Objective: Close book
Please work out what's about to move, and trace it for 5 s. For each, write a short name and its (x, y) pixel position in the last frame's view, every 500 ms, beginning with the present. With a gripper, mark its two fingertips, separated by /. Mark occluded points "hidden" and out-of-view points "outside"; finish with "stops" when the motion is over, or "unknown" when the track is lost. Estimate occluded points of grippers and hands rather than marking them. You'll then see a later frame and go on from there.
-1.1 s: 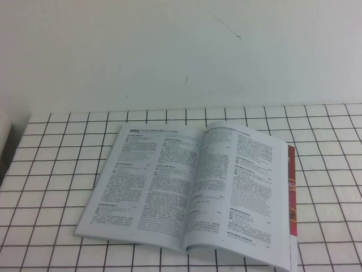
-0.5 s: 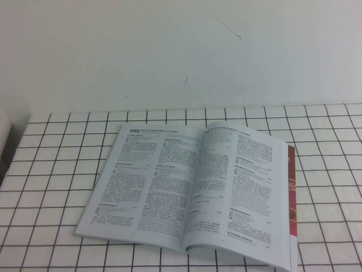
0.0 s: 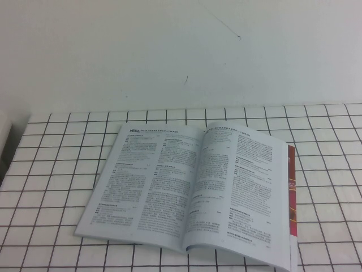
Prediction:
white HEEC catalogue book: (193, 192) (193, 192) (193, 192) (193, 192) (193, 192) (193, 192) (196, 192) (200, 192) (203, 192) (204, 192) (215, 188)
left gripper: outside outside outside outside outside outside outside outside (90, 156)/(91, 165) (111, 160)/(111, 167) (137, 156)/(137, 164)
right gripper: outside outside outside outside outside outside outside outside (210, 204)/(217, 210) (209, 204)/(215, 210) (218, 202)/(225, 208)

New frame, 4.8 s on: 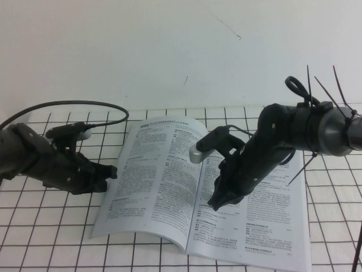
white HEEC catalogue book: (205, 192) (228, 182) (245, 193) (256, 200) stops
left gripper: (117, 169)/(117, 176) (169, 137)/(167, 144) (168, 122)/(167, 131) (117, 114)/(116, 124) (43, 163)/(47, 168) (19, 202)/(27, 205) (18, 210)/(26, 213) (11, 224)/(19, 228) outside outside outside
right gripper: (209, 204)/(215, 210) (231, 200)/(239, 205) outside outside outside outside outside outside outside outside outside

